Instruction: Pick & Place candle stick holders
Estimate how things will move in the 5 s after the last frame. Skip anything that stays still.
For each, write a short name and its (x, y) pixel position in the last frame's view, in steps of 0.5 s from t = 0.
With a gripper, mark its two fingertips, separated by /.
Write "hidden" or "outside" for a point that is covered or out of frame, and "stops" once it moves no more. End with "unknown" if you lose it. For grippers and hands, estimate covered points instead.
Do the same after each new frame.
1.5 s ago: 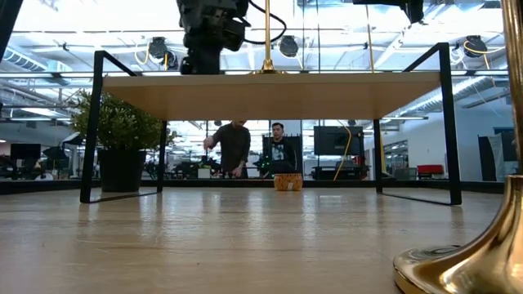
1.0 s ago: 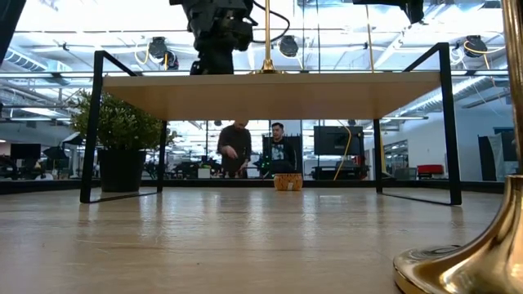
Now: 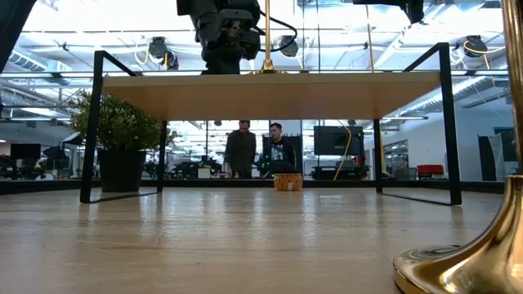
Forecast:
robot's left gripper: (240, 94)/(240, 94) (242, 93)/(242, 93) (243, 93)/(243, 93) (217, 84)/(217, 84) (197, 14)/(197, 14) outside outside outside outside outside outside
robot's right gripper: outside outside outside outside outside outside (435, 15)/(435, 29) (468, 40)/(467, 54) (470, 72)/(472, 81) outside outside

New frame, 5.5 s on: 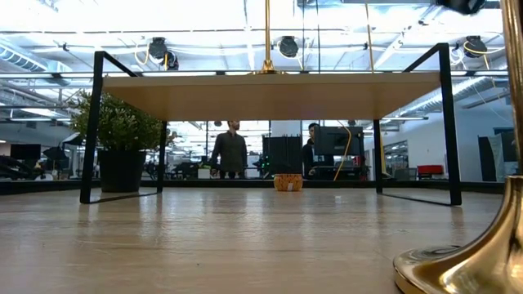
robot's right gripper: outside (446, 8)/(446, 8) (489, 62)/(489, 62) outside outside outside outside outside outside outside outside

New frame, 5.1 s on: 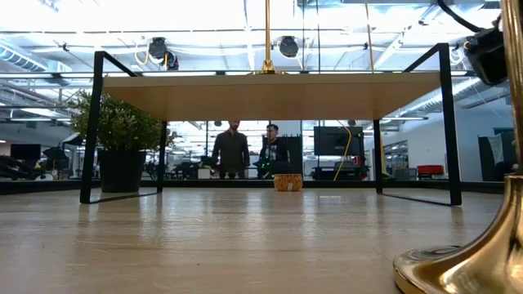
robot's right gripper: outside (434, 31)/(441, 64) outside outside outside outside outside outside outside outside outside

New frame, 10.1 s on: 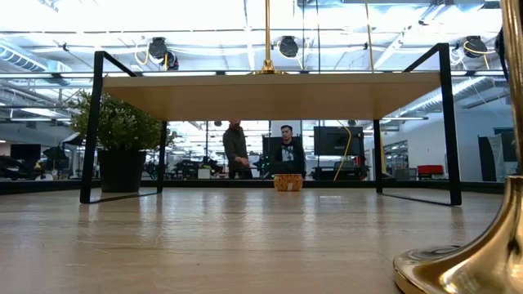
gold candlestick holder: hidden (474, 7) (428, 22) (383, 44) (369, 52) (376, 52) (384, 53) stops

